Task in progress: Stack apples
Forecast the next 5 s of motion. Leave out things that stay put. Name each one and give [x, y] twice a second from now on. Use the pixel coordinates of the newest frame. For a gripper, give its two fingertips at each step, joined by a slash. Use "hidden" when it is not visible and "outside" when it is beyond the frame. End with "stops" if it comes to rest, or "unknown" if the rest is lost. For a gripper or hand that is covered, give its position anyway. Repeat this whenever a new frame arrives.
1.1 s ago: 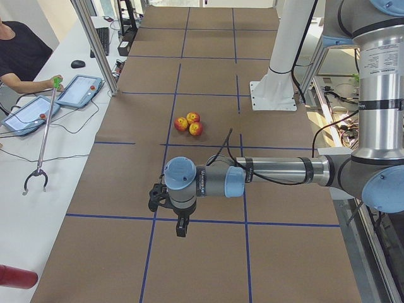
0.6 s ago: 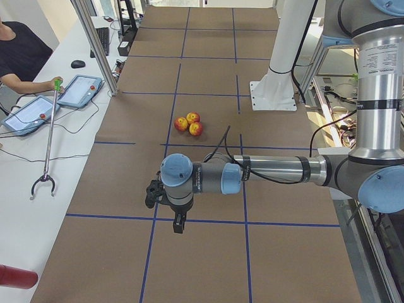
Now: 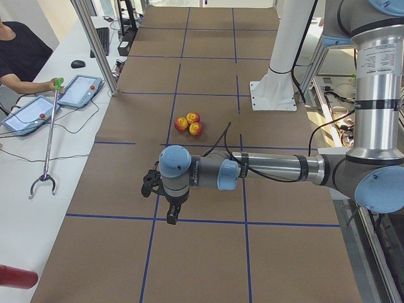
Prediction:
red-yellow apple: hidden hidden hidden [187, 174] [187, 174] [187, 173] [186, 153] [186, 116] stops
robot gripper: [171, 223]/[177, 206] [175, 207]/[179, 191] [180, 190]/[182, 176] [183, 178]/[185, 165] [184, 181]/[185, 168] [185, 181]/[186, 169] [186, 160]/[187, 149] [186, 124]/[187, 114] [187, 123]/[188, 113] [188, 124]/[189, 113] [189, 127]/[190, 116]

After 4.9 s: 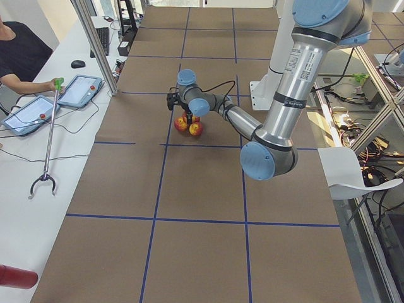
robot gripper: [189, 124]/[190, 114] [187, 134]/[189, 122] [184, 143]/[187, 131] [181, 152]/[186, 140] [183, 183]/[187, 168] [185, 215]/[188, 198] [186, 232]/[189, 213] [186, 233]/[189, 214] stops

